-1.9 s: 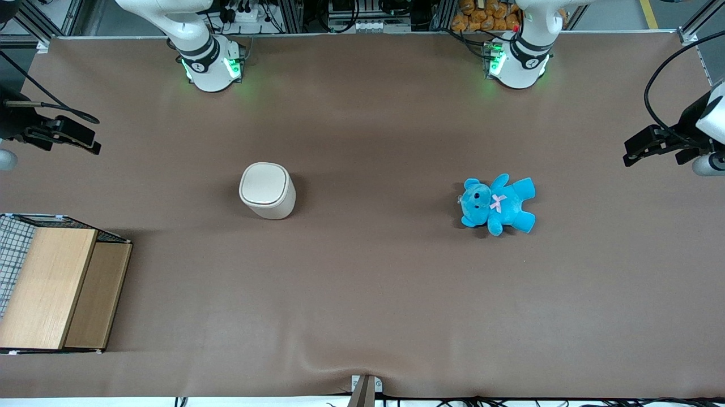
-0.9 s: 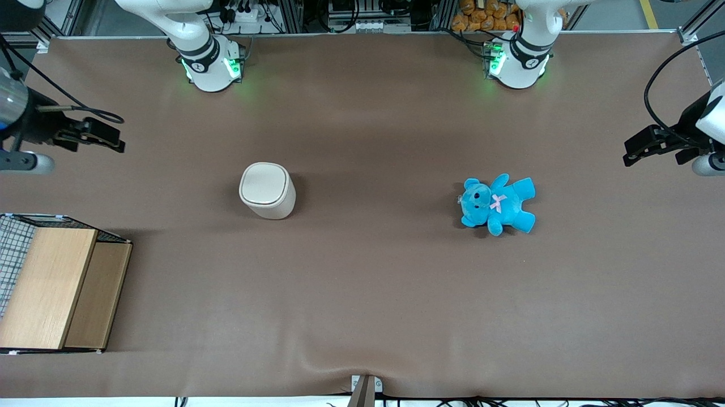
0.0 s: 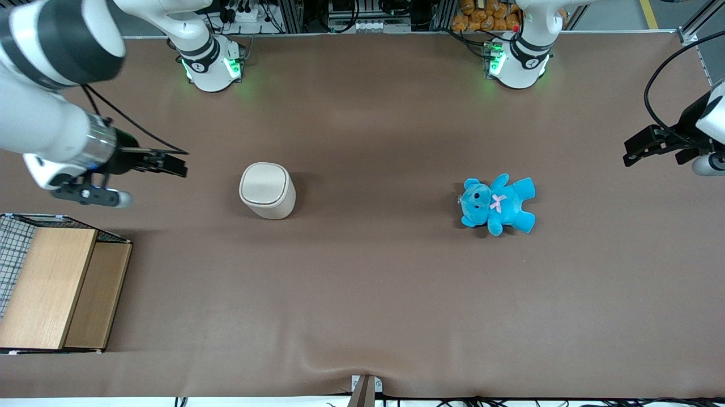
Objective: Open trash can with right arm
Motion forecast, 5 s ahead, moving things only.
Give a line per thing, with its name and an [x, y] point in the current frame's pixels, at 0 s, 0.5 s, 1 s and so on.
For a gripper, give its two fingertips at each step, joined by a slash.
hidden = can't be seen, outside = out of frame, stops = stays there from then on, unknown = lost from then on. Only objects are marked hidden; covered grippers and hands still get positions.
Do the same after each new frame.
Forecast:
gripper: [148, 168]/[185, 173] [191, 168]/[214, 170] [225, 161]/[226, 161] [246, 172]/[247, 172] [246, 176]/[246, 176] [243, 181]/[243, 181] [244, 182]/[245, 182] stops

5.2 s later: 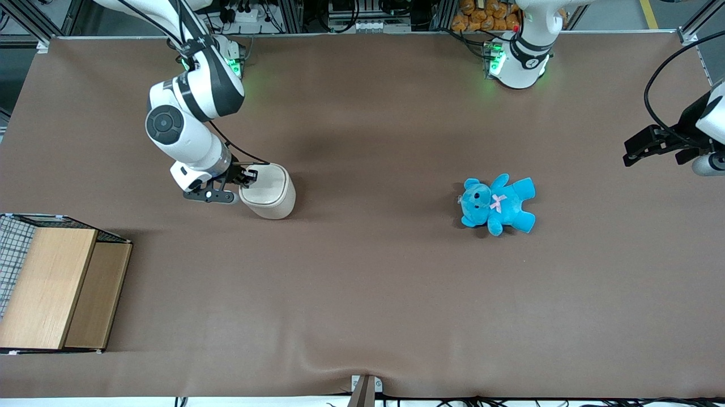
gripper: [247, 185]/[247, 185] [239, 178]/[239, 178] [240, 168]/[244, 168] [199, 160]/[229, 165] [139, 164]/[177, 172] [96, 143]/[137, 150] [63, 134]/[106, 139] [59, 135]/[102, 140] [61, 139]/[103, 143] stops

